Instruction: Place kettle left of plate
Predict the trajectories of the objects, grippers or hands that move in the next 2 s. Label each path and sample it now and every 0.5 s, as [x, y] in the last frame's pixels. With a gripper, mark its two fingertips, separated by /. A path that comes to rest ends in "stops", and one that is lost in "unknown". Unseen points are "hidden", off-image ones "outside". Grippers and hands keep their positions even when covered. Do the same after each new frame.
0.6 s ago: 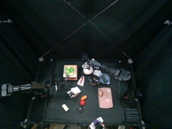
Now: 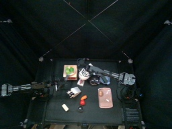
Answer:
white toy kettle: [84, 75] [83, 85] [88, 91] [91, 94] [91, 95]
robot's right gripper: [82, 71]/[85, 69] [80, 81]/[83, 78] [87, 89]/[90, 86] [91, 93]/[94, 89] [91, 93]/[93, 90]

